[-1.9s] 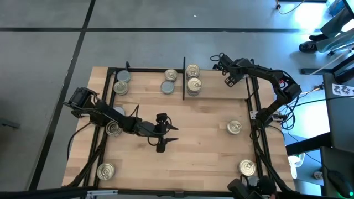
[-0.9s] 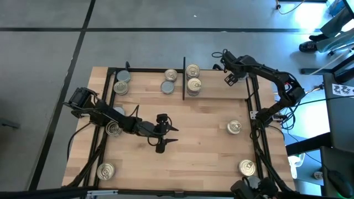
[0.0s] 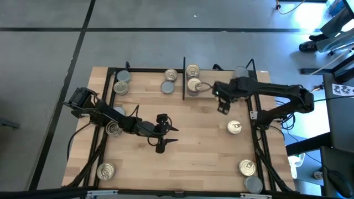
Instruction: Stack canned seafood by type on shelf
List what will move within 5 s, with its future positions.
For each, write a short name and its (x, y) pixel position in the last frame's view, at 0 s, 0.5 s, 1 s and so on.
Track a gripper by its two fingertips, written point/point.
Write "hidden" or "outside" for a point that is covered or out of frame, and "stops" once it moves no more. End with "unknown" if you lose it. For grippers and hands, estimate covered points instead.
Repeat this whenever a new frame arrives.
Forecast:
purple-label pull-tab can: (234, 128) (234, 128) hidden hidden (196, 130) (195, 130) (193, 130) (192, 130) (191, 128) stops
robot's left gripper: (179, 131)/(178, 139) (179, 131)/(178, 139) (179, 130)/(178, 139) (179, 131)/(178, 139) (177, 130)/(177, 139) (177, 129)/(177, 137) (187, 125)/(187, 133) (192, 127)/(189, 134) (188, 131)/(186, 136) (187, 130)/(187, 135) (187, 128)/(187, 133)
robot's right gripper: (222, 105)/(226, 96) (235, 128)/(238, 119) (229, 132)/(232, 123) (214, 132)/(217, 124) (200, 134)/(202, 126) (188, 135)/(190, 126) (202, 130)/(204, 120) (208, 132)/(211, 123) (206, 133)/(208, 124) (202, 134)/(204, 125) (197, 135)/(198, 126)

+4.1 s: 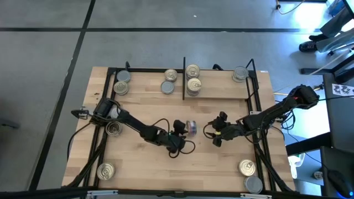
purple-label pull-tab can: (191, 128) (191, 127) (192, 126) (192, 125) (190, 123) (199, 111) (212, 92) (214, 82) (212, 77) stops
robot's left gripper: (188, 131)/(186, 136) (187, 129)/(187, 135) (188, 127)/(188, 133) (191, 129)/(192, 135) (191, 130)/(191, 136) (176, 129)/(176, 135) (174, 130)/(175, 136) (175, 130)/(175, 136) (175, 134)/(175, 139) stops
robot's right gripper: (206, 133)/(208, 124) (201, 134)/(203, 125) (196, 135)/(198, 127) (192, 131)/(195, 123) (192, 129)/(195, 123) (200, 119)/(203, 113) (215, 97)/(219, 93) (214, 86)/(219, 84) (211, 80)/(215, 80) (209, 78)/(214, 79) (211, 77)/(217, 77)

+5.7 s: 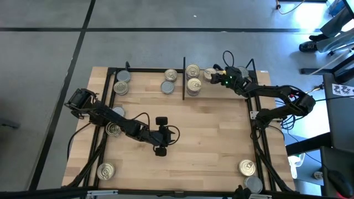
gold-lid pull-tab can: (114, 128) (114, 128) (114, 128) (114, 128) (114, 128) (114, 128) (114, 128) (114, 128) (120, 130) (125, 132) (130, 134)
robot's left gripper: (175, 134)/(175, 139) (175, 134)/(175, 139) (175, 134)/(175, 139) (175, 134)/(175, 139) (176, 133)/(176, 139) (168, 131)/(166, 141) (129, 122)/(132, 130) (112, 124)/(117, 130) (123, 129)/(125, 135) (126, 130)/(128, 136) (136, 134)/(138, 140)
robot's right gripper: (211, 74)/(217, 75) (214, 75)/(221, 74) (211, 75)/(217, 75) (209, 73)/(215, 72) (204, 93)/(208, 87) (199, 117)/(201, 108) (195, 121)/(197, 113) stops

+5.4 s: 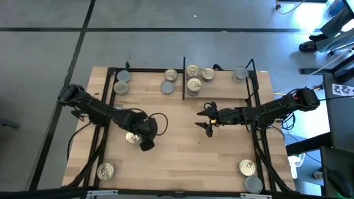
gold-lid pull-tab can: (133, 136) hidden (164, 134) (173, 133) stops
robot's left gripper: (148, 132)/(150, 138) (138, 136)/(139, 142) (168, 133)/(167, 139) (167, 127)/(167, 134) stops
robot's right gripper: (195, 123)/(197, 115) (195, 123)/(197, 115) (195, 123)/(197, 115) (195, 124)/(197, 115) (195, 123)/(197, 115) (195, 123)/(197, 115) (192, 136)/(191, 127) (184, 142)/(181, 133) (179, 141)/(176, 133) stops

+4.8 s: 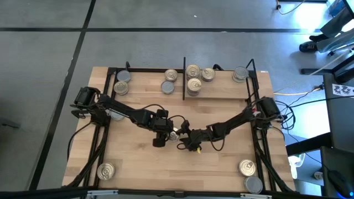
gold-lid pull-tab can: (173, 134) (172, 134) (172, 134) (172, 134) (171, 134) (171, 134) (169, 134) (175, 131) (186, 125) (196, 120) (211, 93)
robot's right gripper: (179, 139)/(176, 132) (178, 139)/(175, 133) (179, 140)/(175, 133) (179, 140)/(175, 134) (179, 139)/(175, 133) (178, 139)/(174, 133) (177, 138)/(172, 133) (174, 137)/(169, 132) (176, 139)/(173, 134) (196, 129)/(195, 122) (214, 98)/(216, 91)

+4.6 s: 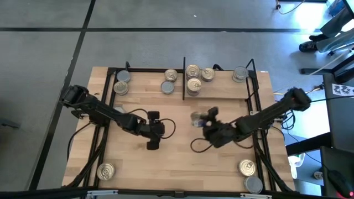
gold-lid pull-tab can: (199, 119) (215, 87) hidden hidden hidden hidden hidden hidden (209, 71) stops
robot's left gripper: (163, 128)/(163, 134) (168, 122)/(169, 129) (168, 123)/(169, 129) (168, 123)/(169, 130) (168, 123)/(169, 129) (168, 123)/(169, 129) (168, 123)/(169, 129) (168, 123)/(169, 129) (168, 123)/(169, 129) (169, 121)/(170, 128) (169, 95)/(173, 105)
robot's right gripper: (201, 124)/(201, 117) (215, 92)/(218, 85) (213, 76)/(216, 70) (210, 73)/(212, 67) (210, 72)/(212, 66) (209, 74)/(212, 65) (209, 77)/(211, 67) (211, 78)/(213, 68) (213, 84)/(216, 74) (201, 106)/(203, 95) (195, 124)/(196, 113)

